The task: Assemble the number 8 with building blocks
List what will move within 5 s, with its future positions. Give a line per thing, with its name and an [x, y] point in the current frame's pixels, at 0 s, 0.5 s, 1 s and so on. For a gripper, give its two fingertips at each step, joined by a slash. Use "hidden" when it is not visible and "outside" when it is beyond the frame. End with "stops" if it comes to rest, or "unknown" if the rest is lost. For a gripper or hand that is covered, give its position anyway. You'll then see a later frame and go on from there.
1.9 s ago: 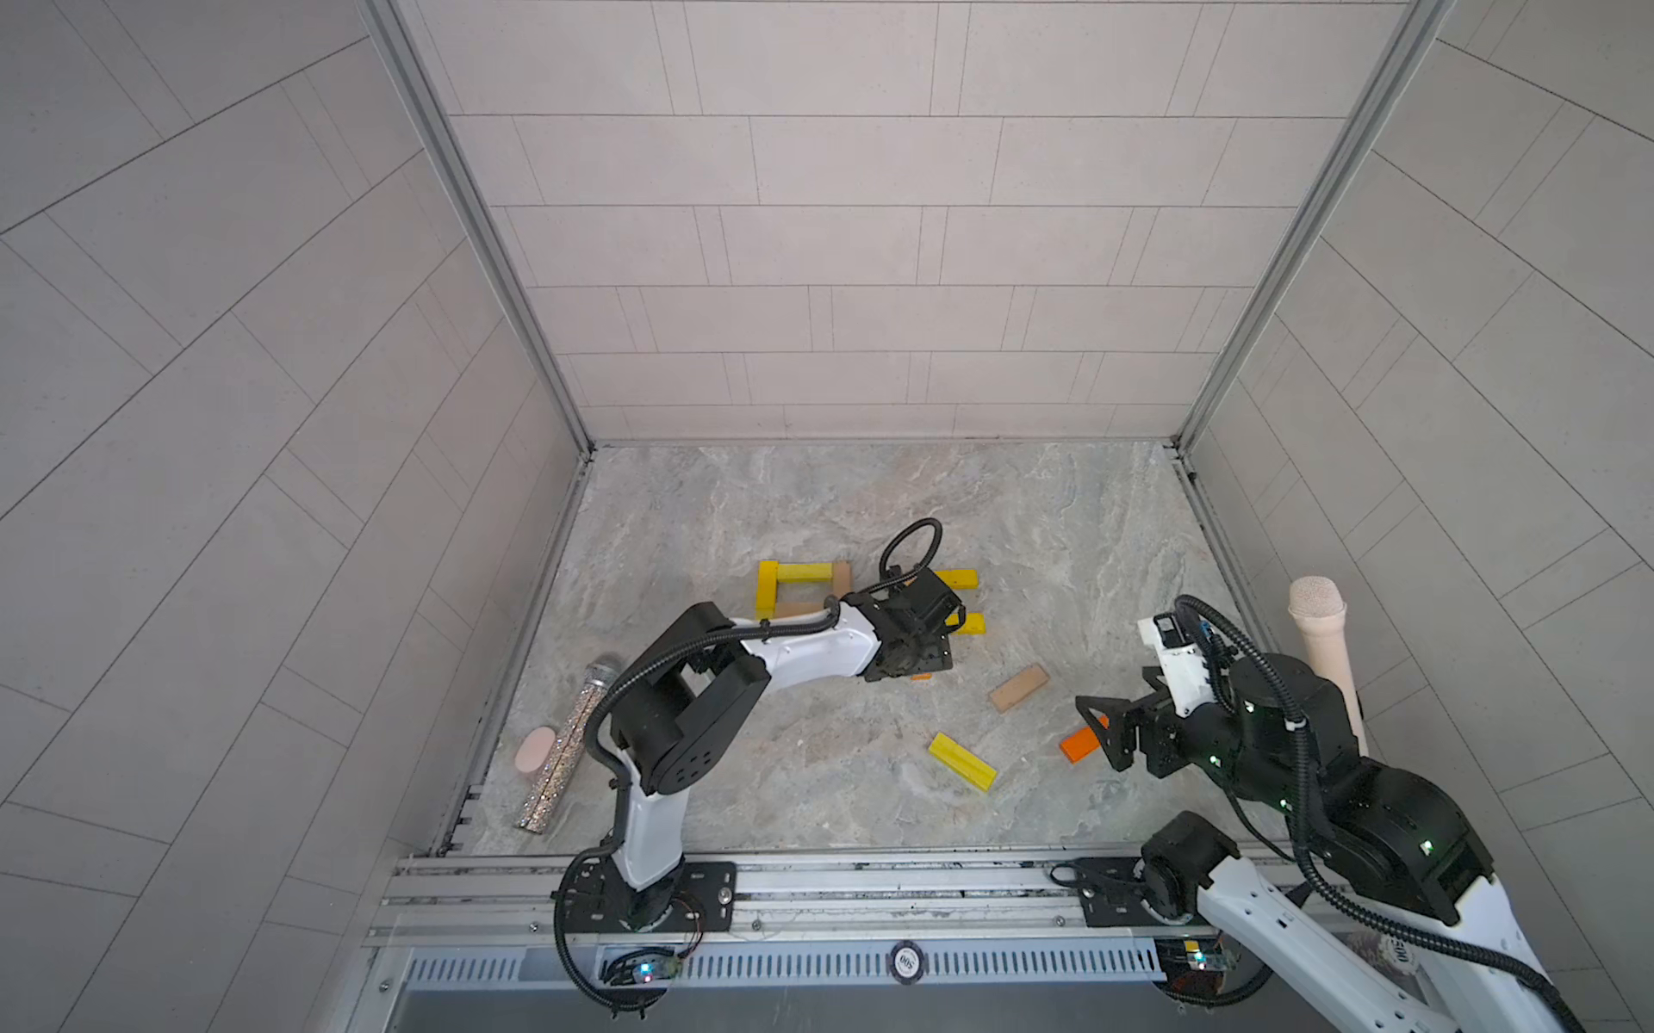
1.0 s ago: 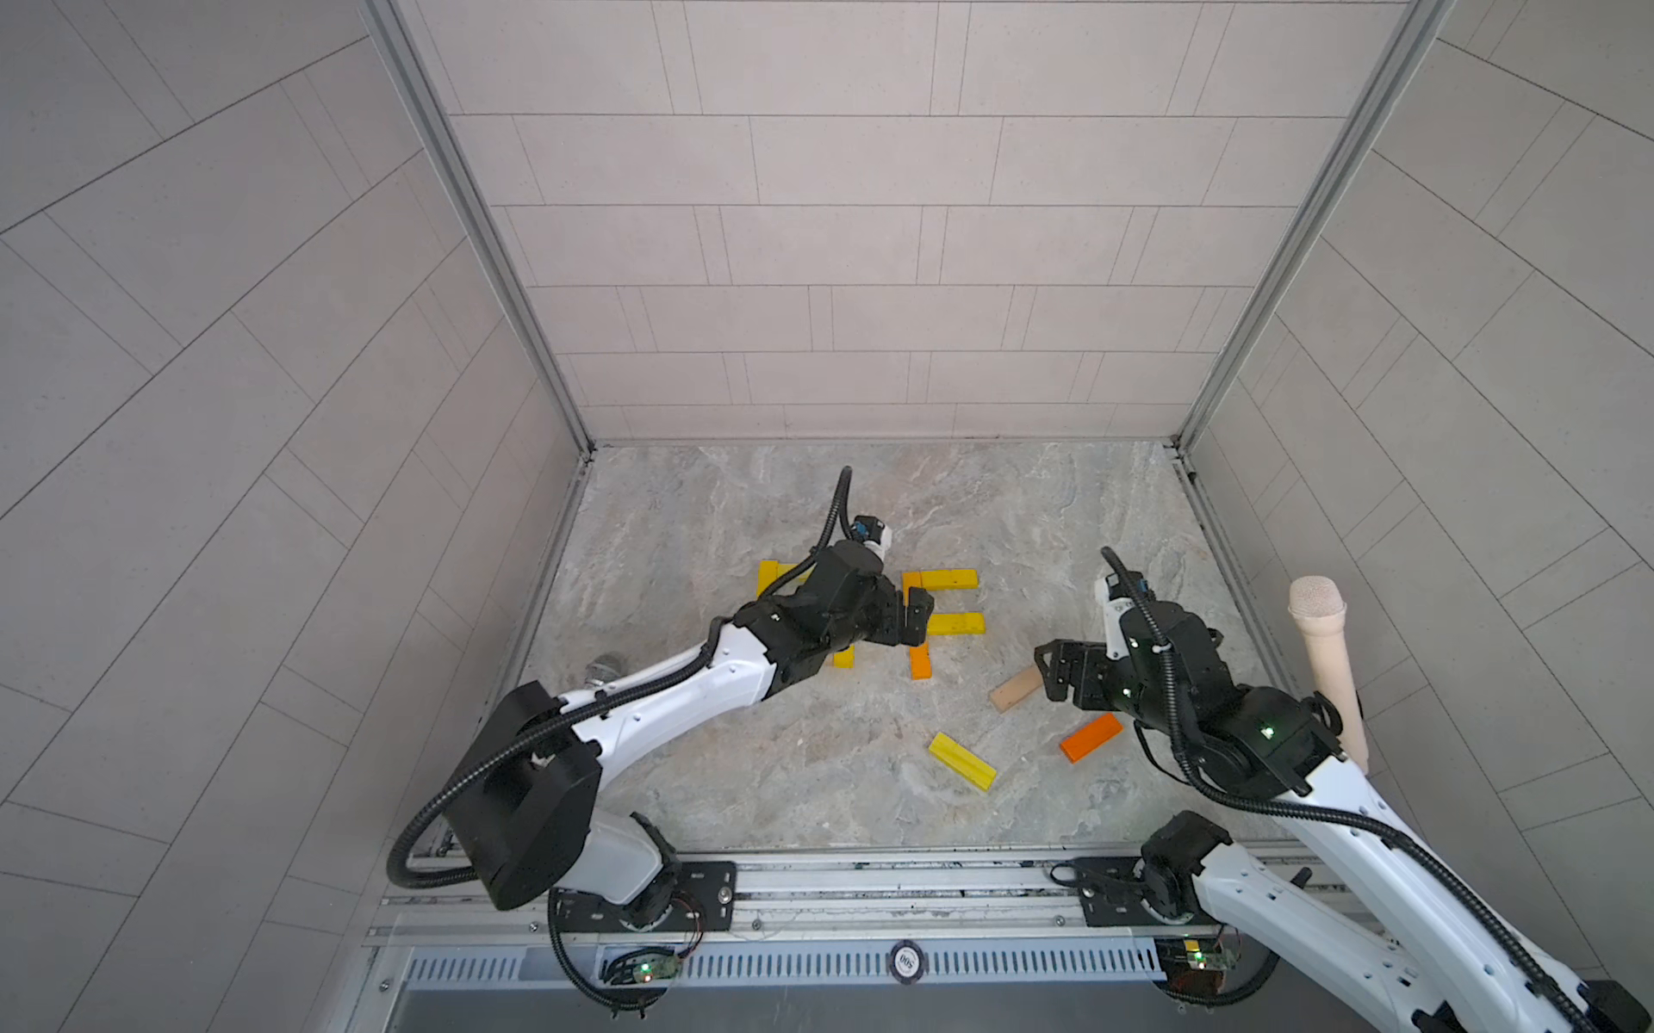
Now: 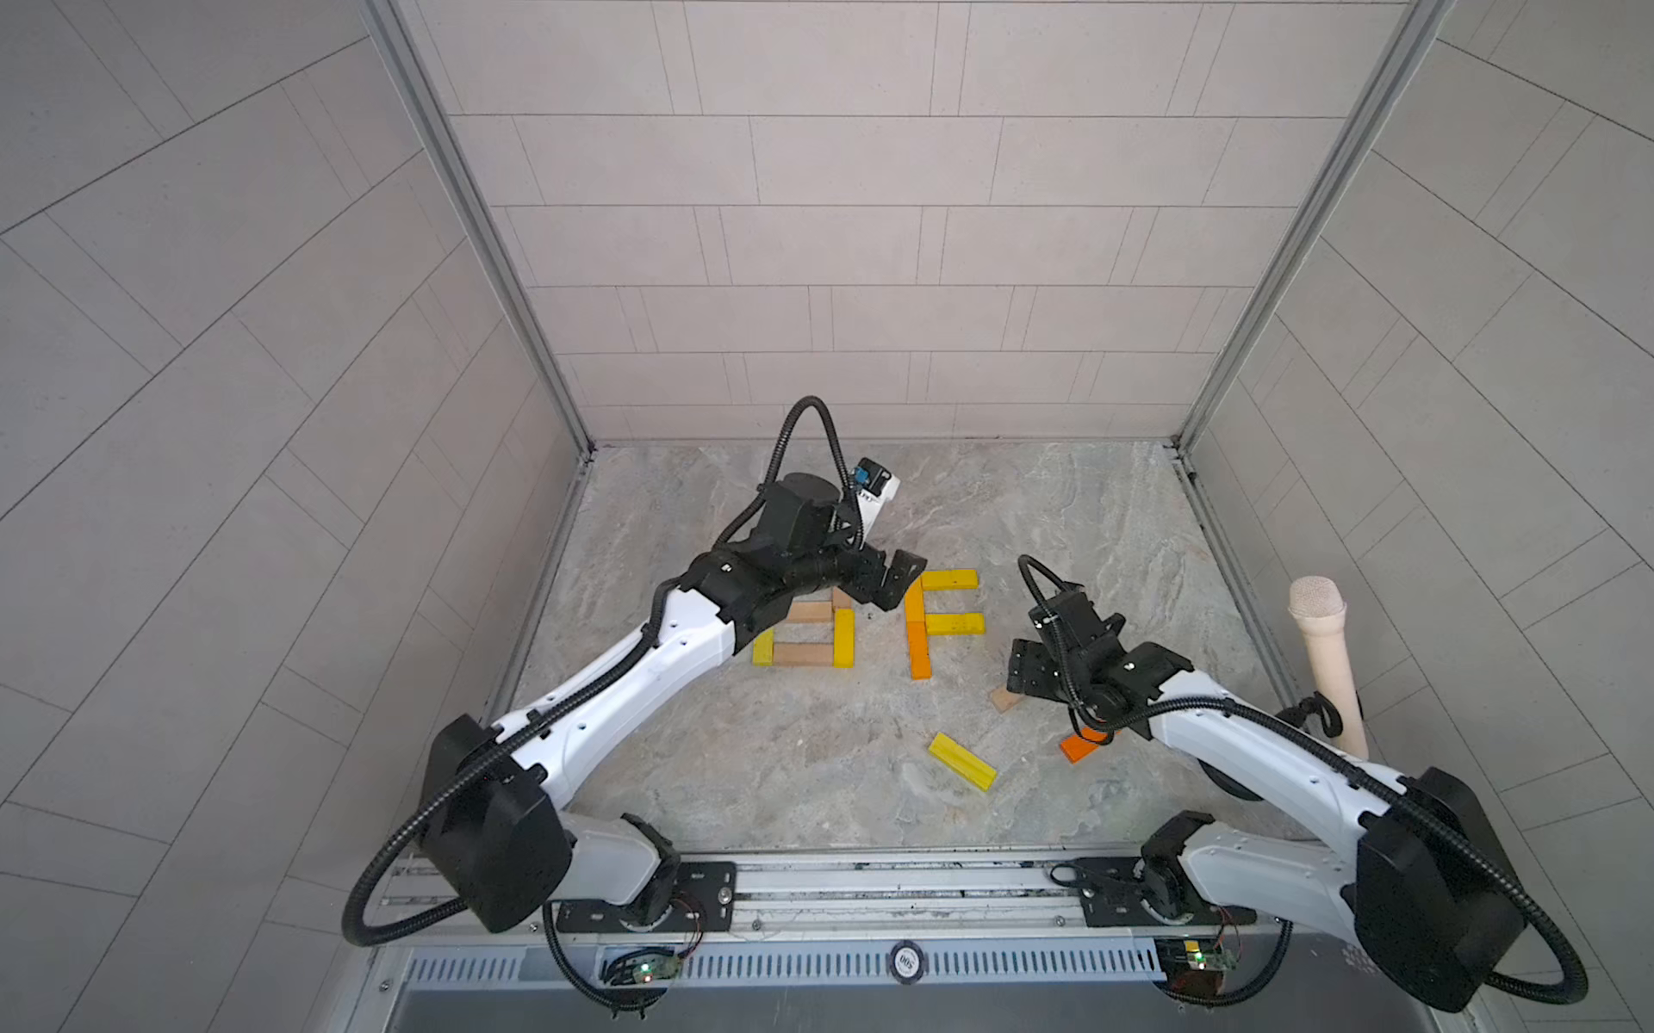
tan wooden block: [1018, 687] [1018, 687] [1018, 687] [1018, 687] [1010, 683] [1002, 680] hidden hidden hidden [1010, 648] [1010, 648]
right gripper: [1016, 648]/[1018, 692] [1015, 652]/[1019, 695] [1014, 659]/[1020, 701] [1013, 666]/[1021, 708] [999, 671]/[1016, 696] [985, 676]/[1011, 684] [984, 680]/[1014, 683] [987, 684]/[1017, 684] [989, 664]/[1020, 664] [992, 639]/[1023, 639] [993, 632]/[1024, 631]

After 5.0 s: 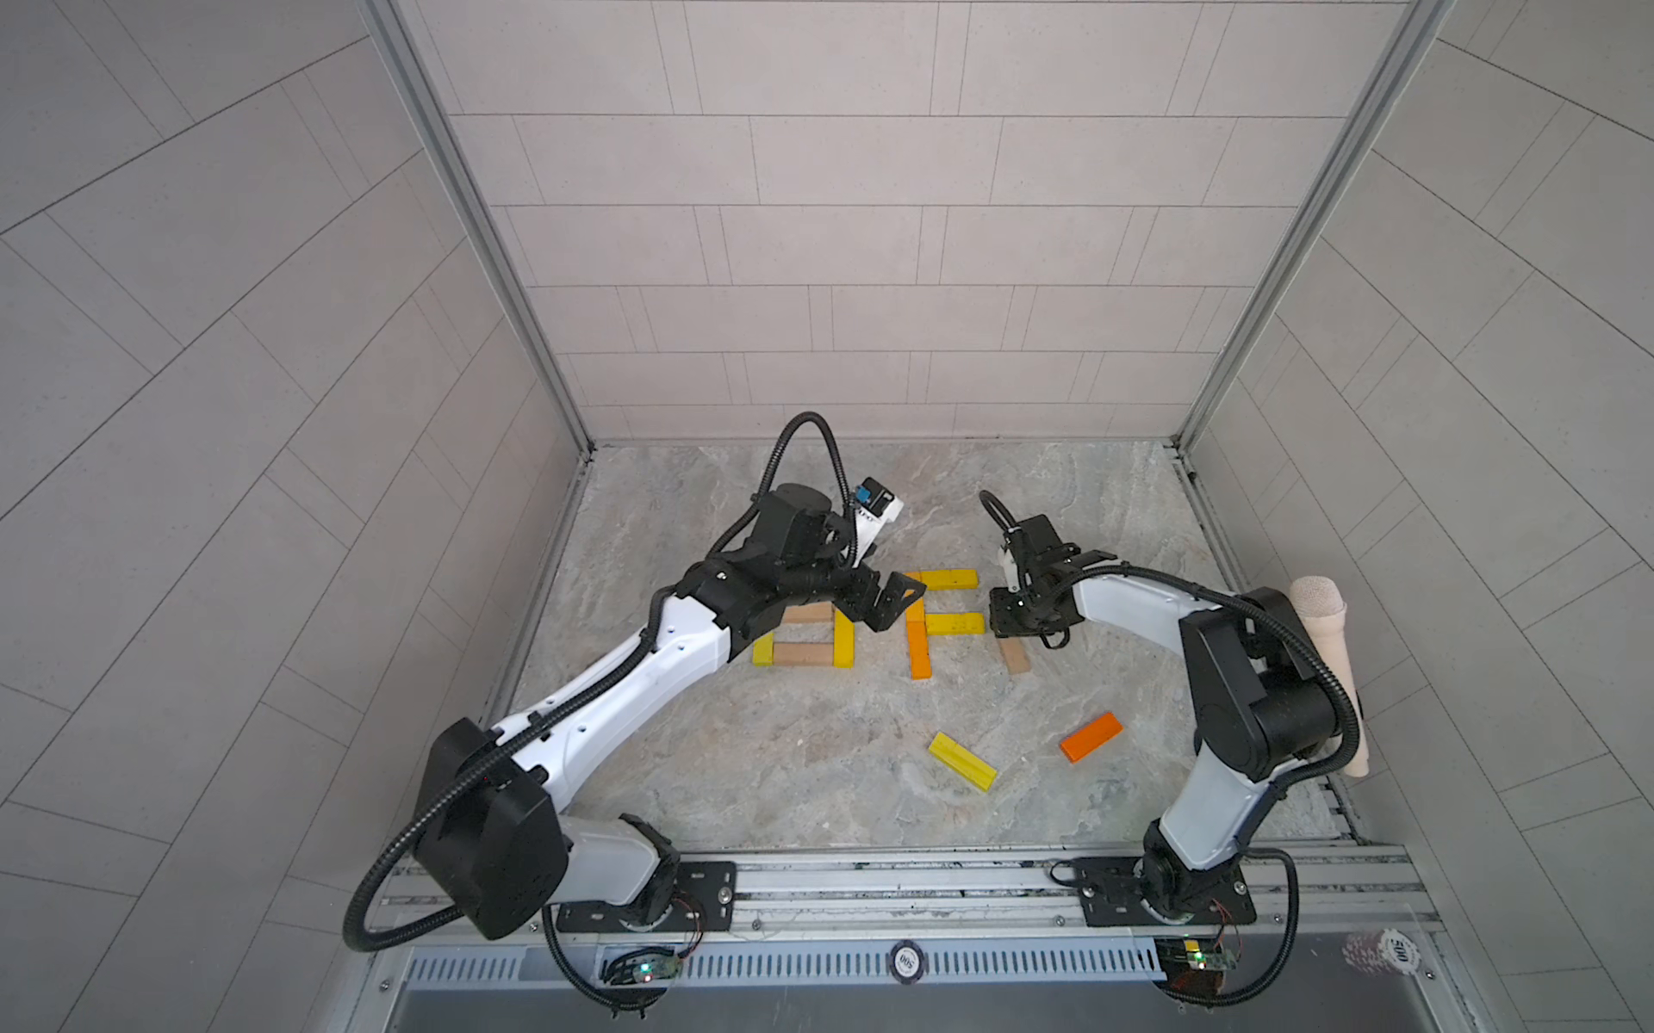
tan wooden block: [1010, 648] [1010, 648] [1010, 643] [999, 615] [992, 597] stops
right gripper: [992, 630]/[1023, 630] [1003, 653]/[1031, 651] [998, 648]/[1026, 646] [987, 620]/[1015, 618] [982, 604]/[1008, 602] [977, 599]/[1003, 597] [974, 599]/[1003, 597] [976, 607]/[1007, 607] [969, 670]/[1000, 684] [960, 741]/[990, 770] [966, 738]/[995, 751]

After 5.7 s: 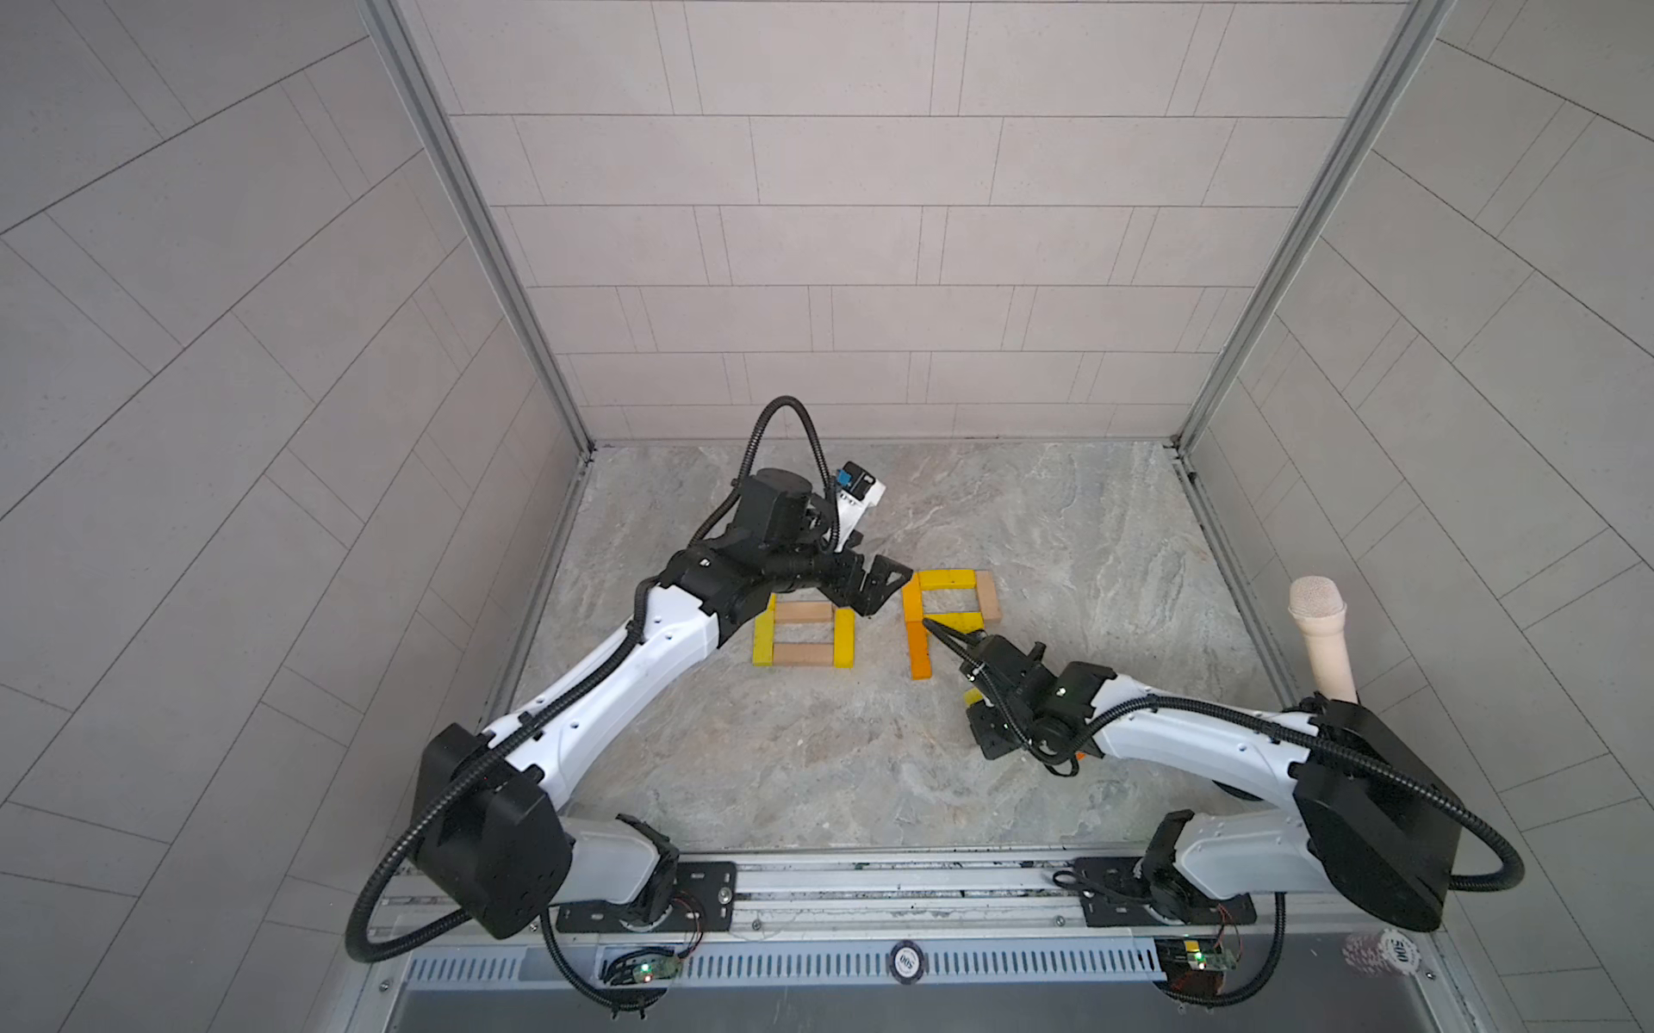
yellow block: [985, 721] [1012, 704] [1026, 691] [1015, 675] [1003, 658] stops
left gripper: [866, 615]/[912, 571] [846, 652]/[895, 605] [841, 692]/[889, 643] [850, 717]/[897, 668] stops
right gripper: [974, 733]/[1003, 723] [1000, 712]/[1029, 705] [1013, 697]/[1041, 692] [1001, 682]/[1029, 678] [988, 664]/[1016, 661] [985, 659]/[1013, 656] [985, 659]/[1014, 656] [989, 660]/[1019, 658] [1005, 670]/[1035, 671] [1059, 710]/[1087, 726] [1075, 729]/[1103, 749]

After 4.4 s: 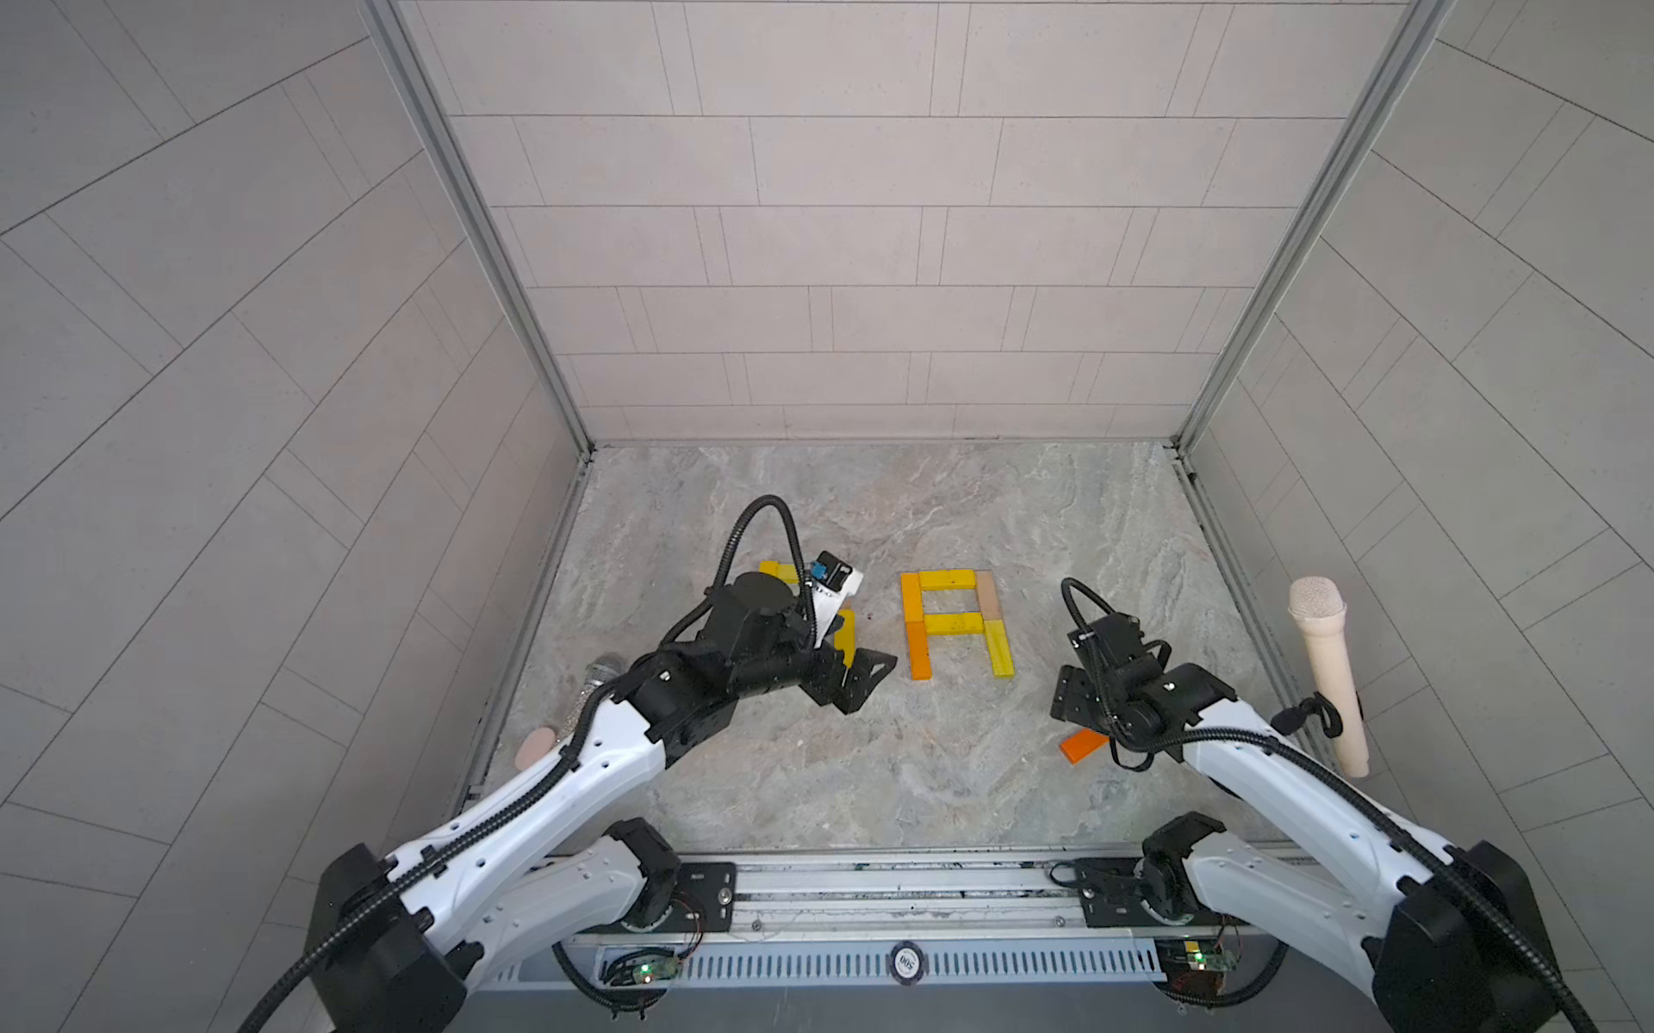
orange block: [1091, 736] [1091, 736] [1091, 739] [1046, 733] [976, 738] [945, 757] [937, 753] [948, 730] [954, 720] stops
left gripper: [850, 710]/[897, 659] [850, 708]/[899, 656] [850, 708]/[899, 656] [841, 701]/[880, 647] [819, 692]/[846, 637] [807, 693]/[832, 636] [809, 695]/[833, 638] [816, 696]/[845, 639] [836, 702]/[868, 649] [871, 714]/[906, 671] [905, 726]/[943, 693]
right gripper: [1054, 705]/[1083, 721] [1075, 728]/[1104, 749] [1072, 731]/[1101, 749] [1028, 729]/[1059, 734] [958, 739]/[987, 729] [927, 762]/[954, 743] [923, 767]/[949, 744] [957, 758]/[963, 722] [988, 746]/[990, 721] [1014, 732]/[1037, 748] [1041, 718]/[1084, 775]

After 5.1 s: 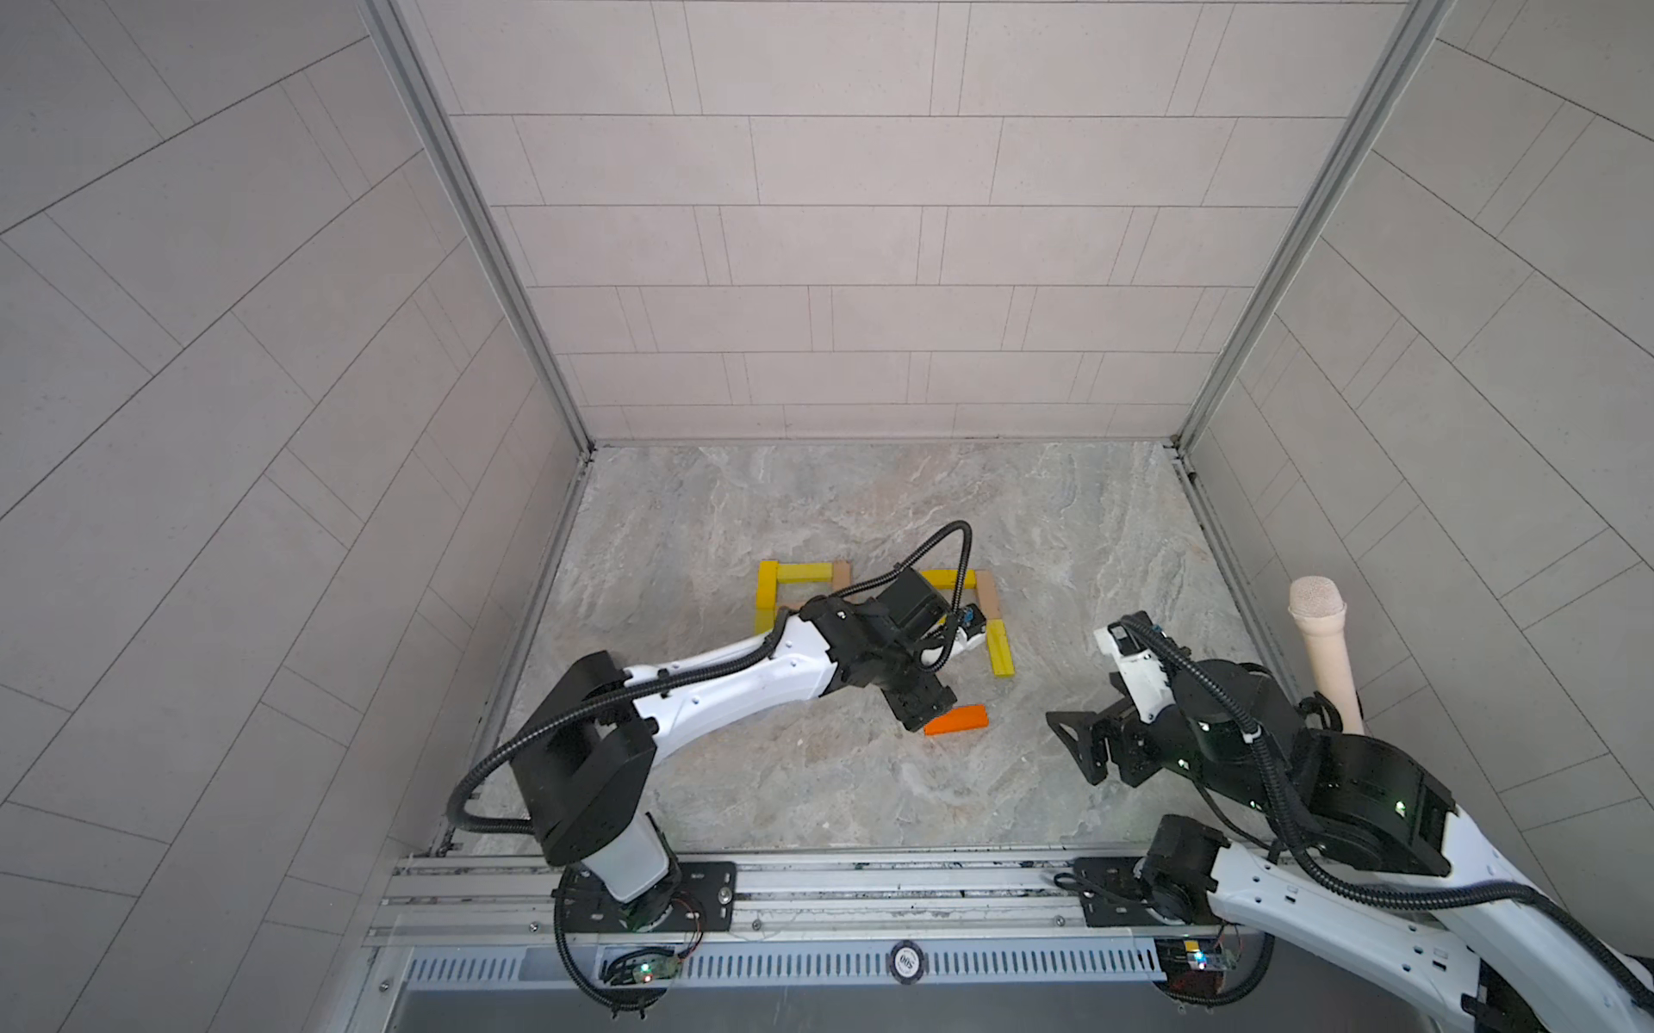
orange block: [956, 718] [956, 718] [956, 719] [956, 722] [960, 717] [967, 700] [966, 680] [964, 670] stops
left gripper: [912, 728]/[951, 697] [928, 735]/[966, 709] [944, 739]/[967, 713] [955, 739]/[956, 711] [960, 733]/[959, 706] [967, 716]/[964, 688] [966, 696]/[964, 670] [964, 688]/[962, 660] stops

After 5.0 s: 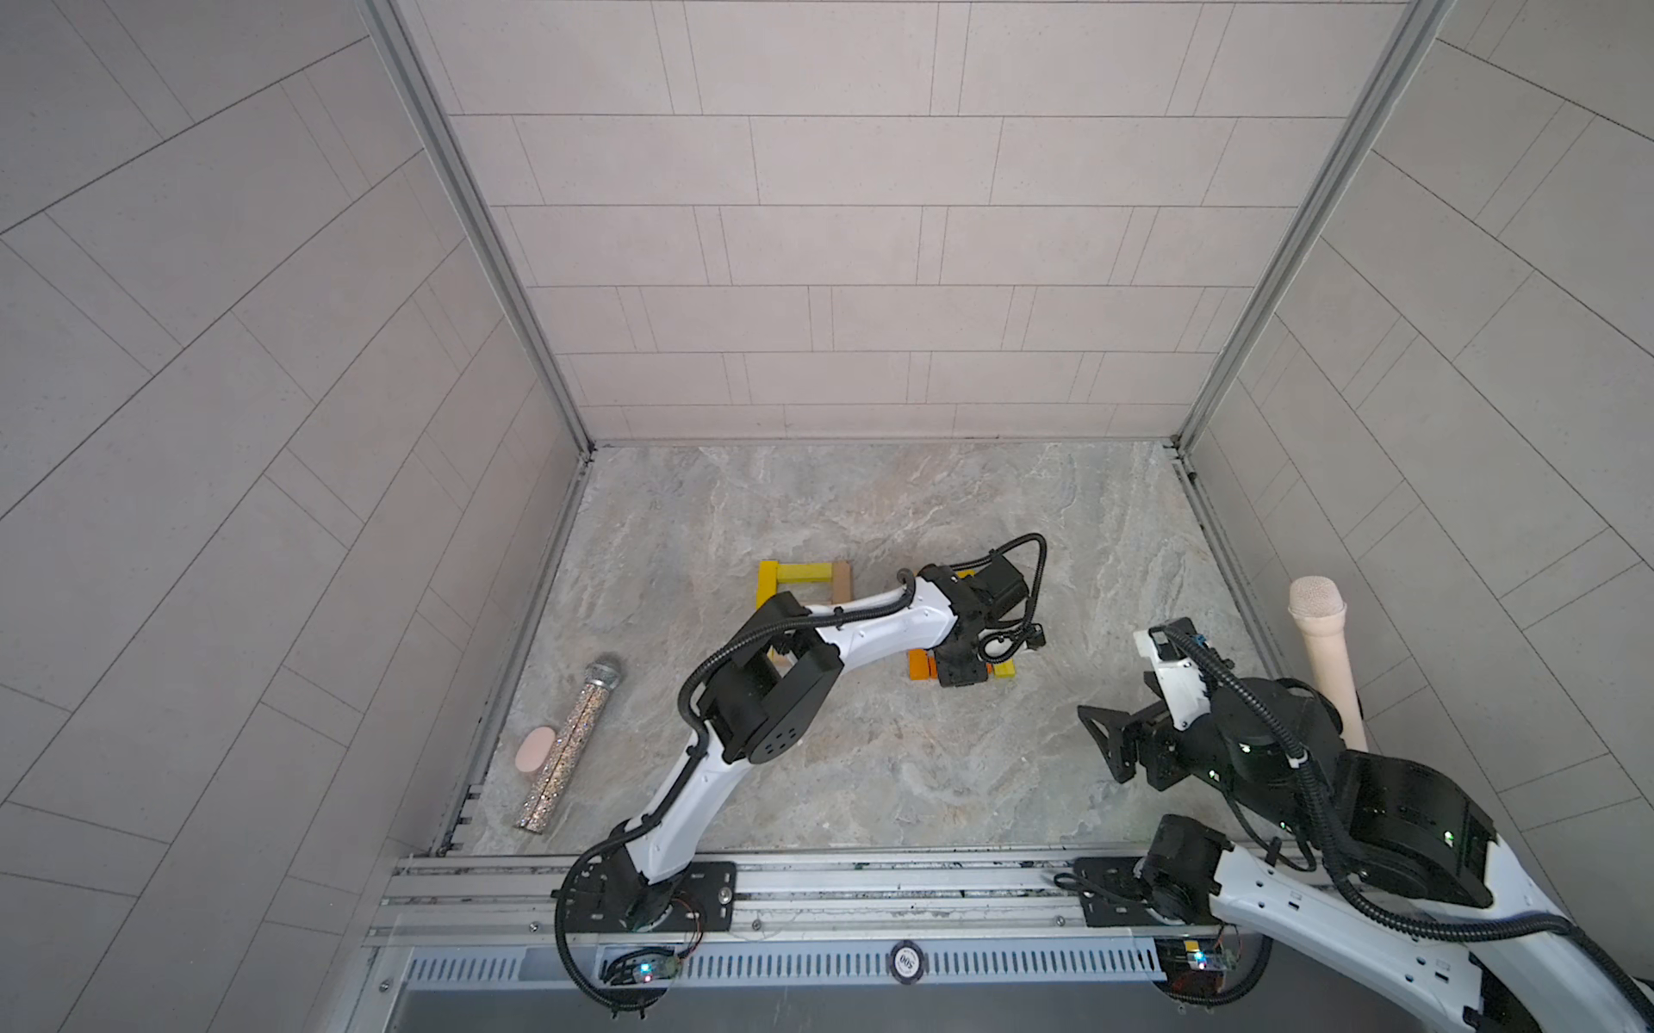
left gripper: [961, 682]/[959, 653] [961, 684]/[959, 653] [922, 669]/[932, 634] [873, 649]/[898, 609] [815, 643]/[832, 600] [755, 640]/[757, 594] [737, 633]/[739, 586] [726, 620]/[726, 576] stops
right gripper: [1078, 708]/[1124, 780] [1076, 708]/[1122, 780] [1053, 699]/[1096, 768] [1026, 689]/[1064, 752] [1032, 649]/[1054, 705] [1047, 602]/[1049, 651] [1075, 586]/[1072, 633] [1067, 589]/[1067, 630] stops

